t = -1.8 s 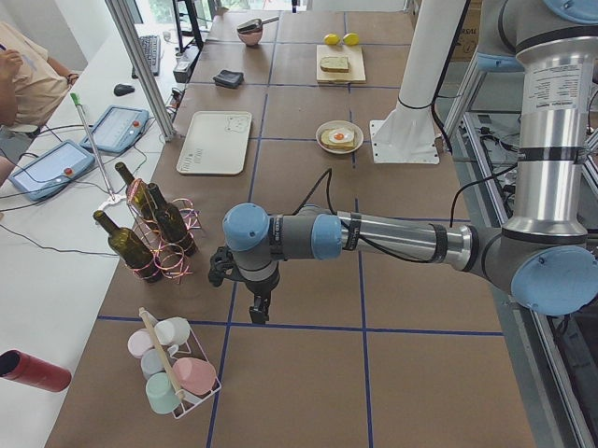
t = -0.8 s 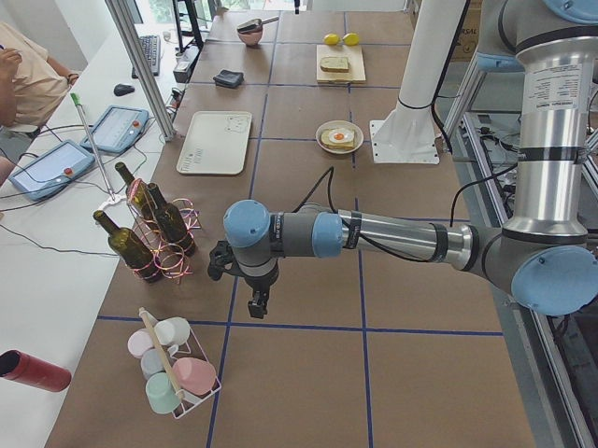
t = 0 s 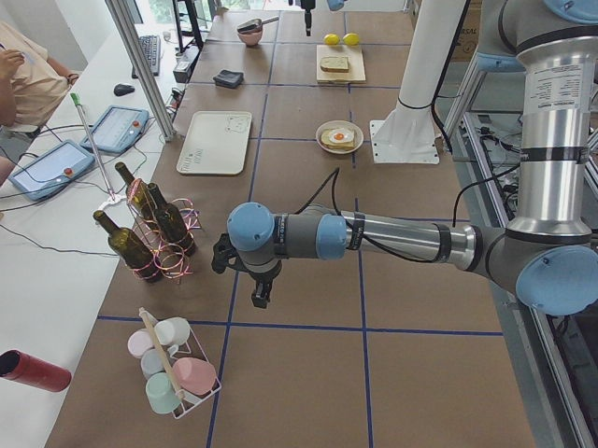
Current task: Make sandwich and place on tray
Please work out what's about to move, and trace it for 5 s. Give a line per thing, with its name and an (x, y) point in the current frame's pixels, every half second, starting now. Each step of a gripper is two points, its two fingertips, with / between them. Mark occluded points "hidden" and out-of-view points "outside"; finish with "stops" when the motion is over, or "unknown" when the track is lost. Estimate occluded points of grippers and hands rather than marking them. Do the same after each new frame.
slice of bread: (335, 63) (335, 63) (335, 63) (335, 63) (335, 63) (335, 63) (335, 63) (335, 63) (334, 65) (331, 70) (329, 75)
robot's left gripper: (266, 299)/(275, 266) (259, 297)/(270, 265) (254, 300)/(267, 269) stops
robot's right gripper: (309, 39)/(308, 35) (323, 50)/(324, 47) (328, 54)/(330, 50) (332, 57)/(335, 54) (334, 59)/(336, 56) (336, 61)/(337, 58) (336, 62)/(337, 60) (337, 62)/(337, 61) (337, 61)/(337, 60) (335, 59)/(335, 59) (330, 71)/(330, 71)

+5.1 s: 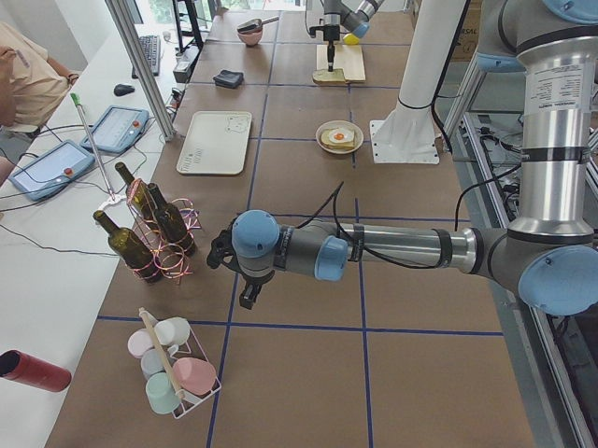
slice of bread: (329, 76) (333, 101) (337, 124) (339, 128) (341, 132) (340, 131) (339, 131) (338, 131) (338, 131) (338, 131) hidden
robot's left gripper: (252, 299)/(267, 268) (252, 298)/(266, 267) (252, 298)/(266, 267) (251, 298)/(266, 267) (252, 298)/(266, 267) (252, 300)/(266, 268) (252, 300)/(266, 269) (250, 297)/(265, 266) (254, 280)/(270, 252) (268, 241)/(279, 215) (299, 198)/(304, 173)
robot's right gripper: (330, 74)/(330, 74) (333, 105)/(333, 105) (341, 121)/(341, 121) (346, 126)/(346, 126) (345, 126)/(345, 126) (342, 126)/(343, 126) (342, 126)/(343, 126) (341, 127)/(343, 125) (335, 118)/(340, 116) (319, 97)/(325, 95) (311, 86)/(318, 83)

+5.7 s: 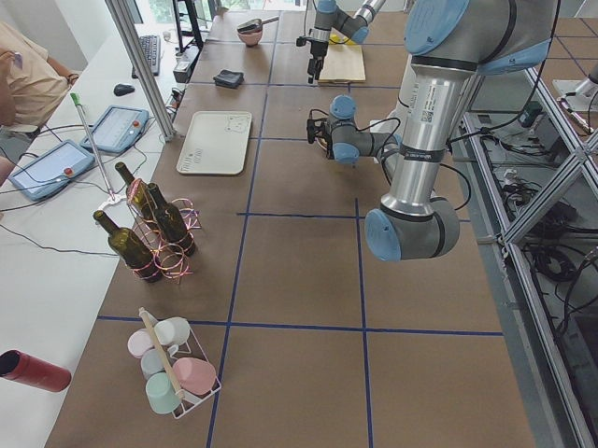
slice of bread: hidden hidden (338, 131) (338, 131) (338, 131) (338, 129) (337, 127) (330, 118) (303, 108) (264, 100) (230, 109)
white plate with egg toast: (339, 137) (339, 137) (339, 137) (339, 137) (339, 137) (339, 135) (338, 132) (333, 123) (306, 113) (267, 106) (234, 114)
robot's left gripper: (327, 157)/(327, 142) (332, 153)/(332, 145) (336, 154)/(336, 147) (339, 157)/(339, 150) (341, 157)/(341, 152) (343, 157)/(343, 153) (344, 150)/(344, 149) (344, 137)/(344, 136) (325, 125)/(324, 124) (285, 120)/(285, 119) (247, 125)/(246, 124)

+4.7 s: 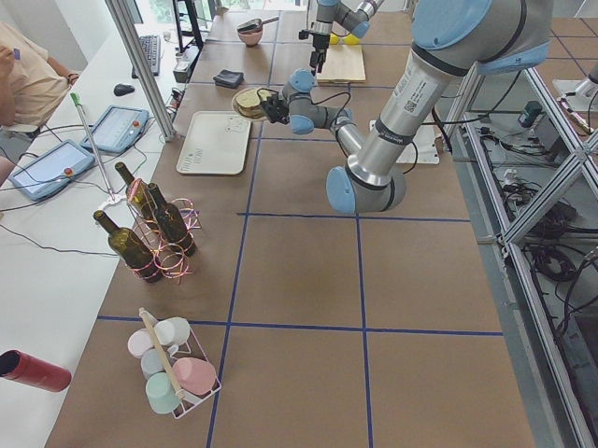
slice of bread: (252, 98) (221, 113) (219, 120) (221, 125) stops
white plate with egg toast: (255, 104) (224, 119) (222, 126) (223, 132) stops
robot's left gripper: (272, 119)/(271, 118) (240, 131)/(240, 130) (236, 141)/(235, 141) (239, 143)/(239, 143) (241, 145)/(238, 142) (241, 144)/(239, 141) (247, 147)/(244, 144) (255, 176)/(253, 168) (245, 228)/(249, 217) (227, 270)/(234, 258) (239, 307)/(254, 277)
robot's right gripper: (313, 78)/(319, 75) (313, 79)/(319, 76) (312, 80)/(318, 77) (312, 80)/(318, 77) (312, 80)/(318, 77) (312, 80)/(318, 77) (311, 78)/(317, 75) (302, 55)/(308, 53) (296, 36)/(299, 32) (292, 17)/(292, 10) (291, 10)/(290, 3)

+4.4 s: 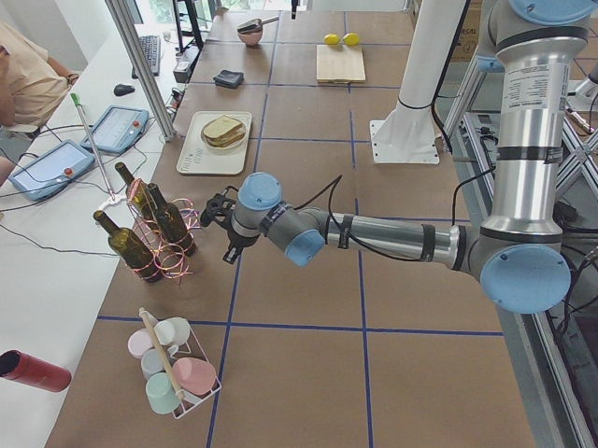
robot's left gripper: (231, 260)/(238, 248) (230, 299)/(246, 271) (260, 319)/(273, 287) (274, 310)/(283, 277) (270, 308)/(280, 275) (261, 307)/(272, 274) (265, 315)/(274, 282) (266, 316)/(275, 283) (265, 315)/(274, 282) (271, 319)/(280, 285) (270, 318)/(279, 284)
robot's right gripper: (294, 22)/(294, 15) (291, 10)/(290, 3) (291, 10)/(291, 4) (291, 11)/(292, 5) (291, 12)/(292, 6) (291, 12)/(292, 6) (292, 12)/(293, 6) (294, 13)/(294, 7) stops

